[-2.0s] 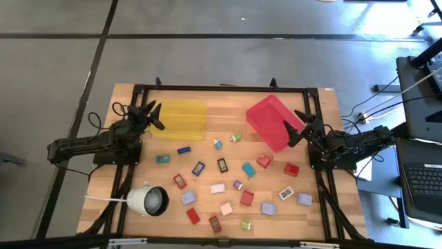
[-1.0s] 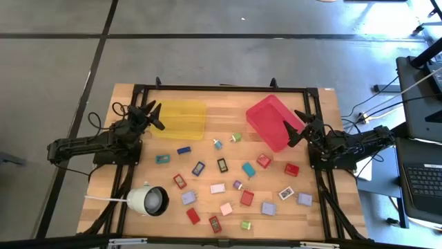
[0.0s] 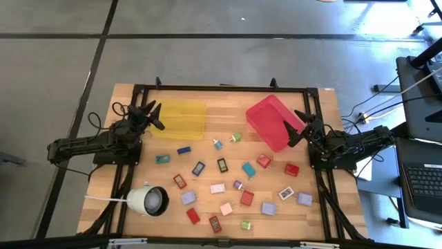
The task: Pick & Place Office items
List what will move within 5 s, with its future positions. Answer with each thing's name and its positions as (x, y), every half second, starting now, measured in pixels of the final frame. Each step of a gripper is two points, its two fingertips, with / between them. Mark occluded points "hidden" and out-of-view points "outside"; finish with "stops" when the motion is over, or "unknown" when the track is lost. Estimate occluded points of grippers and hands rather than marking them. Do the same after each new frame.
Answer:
robot's left gripper: (156, 102)/(161, 104) (156, 102)/(161, 104) (156, 102)/(161, 104) (156, 101)/(161, 104) (165, 106)/(168, 110) (168, 106)/(171, 112) (172, 103)/(177, 111) (190, 109)/(194, 117) (195, 139)/(196, 147) (183, 151)/(184, 160) (180, 148)/(182, 157)

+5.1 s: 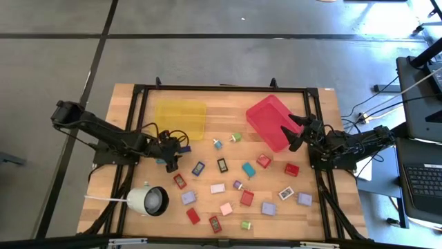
dark blue eraser: (184, 150) (184, 151) (184, 151) (191, 151) (197, 150) (208, 146) (221, 140) (234, 134) (239, 134) (241, 137) (243, 139)
robot's left gripper: (180, 148)/(182, 156) (179, 147)/(181, 155) (180, 147)/(183, 156) (181, 151)/(182, 154) (190, 151)/(190, 154) (199, 140)/(200, 143) (203, 133)/(204, 136) (230, 133)/(231, 136) (240, 133)/(240, 136) (240, 137)/(241, 141) (240, 138)/(241, 141)
robot's right gripper: (281, 126)/(289, 115) (281, 126)/(289, 115) (281, 126)/(289, 115) (281, 126)/(289, 115) (281, 126)/(289, 115) (283, 124)/(292, 112) (282, 140)/(283, 124) (281, 136)/(283, 121) (266, 143)/(269, 126) (250, 147)/(251, 127) (242, 146)/(243, 130)

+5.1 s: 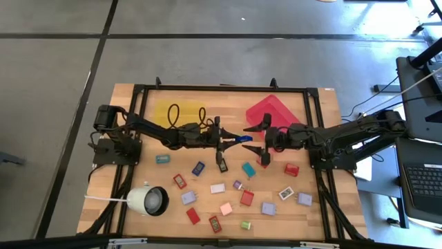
dark blue eraser: (244, 139) (243, 138) (246, 134) (260, 117) hidden hidden hidden hidden hidden hidden hidden
robot's left gripper: (240, 138)/(241, 141) (240, 138)/(241, 141) (240, 134)/(241, 141) (231, 117)/(236, 126) (230, 120)/(234, 129) (219, 133)/(223, 141) (211, 140)/(215, 150) (217, 137)/(223, 147) (217, 136)/(222, 146) (222, 145)/(218, 156) (223, 139)/(219, 150)
robot's right gripper: (242, 145)/(243, 131) (242, 140)/(242, 135) (242, 133)/(243, 130) (257, 113)/(258, 111) (269, 114)/(271, 112) (268, 117)/(272, 114) (264, 116)/(272, 110) stops

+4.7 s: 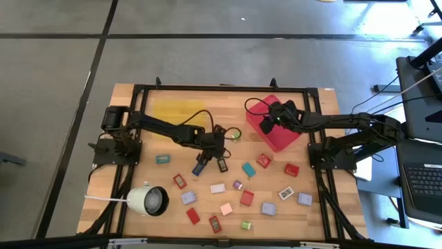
robot's left gripper: (223, 141)/(217, 151) (222, 141)/(217, 151) (221, 144)/(217, 151) (226, 138)/(225, 144) (206, 119)/(208, 124) (177, 120)/(181, 125) (178, 119)/(183, 123) (175, 121)/(179, 124) (175, 120)/(179, 124) (177, 116)/(183, 122) (194, 109)/(198, 116)
robot's right gripper: (263, 116)/(272, 109) (263, 116)/(272, 109) (263, 116)/(272, 109) (263, 116)/(272, 108) (262, 115)/(271, 107) (262, 114)/(271, 108) (262, 114)/(271, 108) (262, 114)/(270, 108) (262, 113)/(270, 108) (262, 114)/(270, 108) (254, 118)/(261, 111)

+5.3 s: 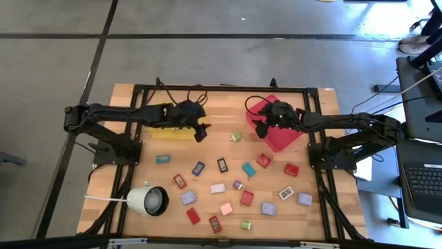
small green charger: (236, 137) (236, 137) (236, 137) (236, 137) (237, 136) (237, 136) (235, 124) (219, 118) hidden hidden hidden
robot's left gripper: (207, 117)/(211, 126) (227, 125)/(231, 136) (235, 132)/(238, 143) (235, 133)/(239, 143) (236, 133)/(239, 141) (237, 134)/(239, 139) (237, 120)/(240, 126) (216, 114)/(221, 119) (187, 110)/(192, 115) (171, 119)/(176, 123) (172, 119)/(177, 123)

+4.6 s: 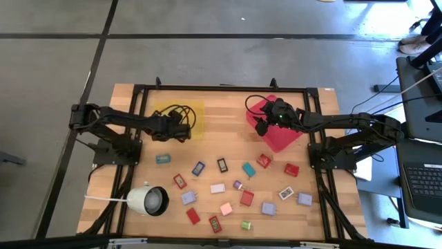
robot's left gripper: (171, 121)/(176, 124) (172, 118)/(177, 122) (171, 116)/(178, 122) (185, 113)/(192, 120) (188, 118)/(195, 125) (188, 118)/(194, 125) (189, 121)/(195, 128) (191, 126)/(196, 134) (191, 128)/(197, 137) (191, 127)/(197, 136) (198, 125)/(203, 133)
robot's right gripper: (253, 117)/(259, 109) (253, 117)/(259, 109) (253, 117)/(259, 109) (251, 119)/(256, 111) (251, 149)/(250, 139) (253, 160)/(256, 150) (254, 163)/(261, 153) (257, 167)/(264, 155) (259, 166)/(266, 155) (261, 166)/(266, 157) (257, 163)/(261, 153)

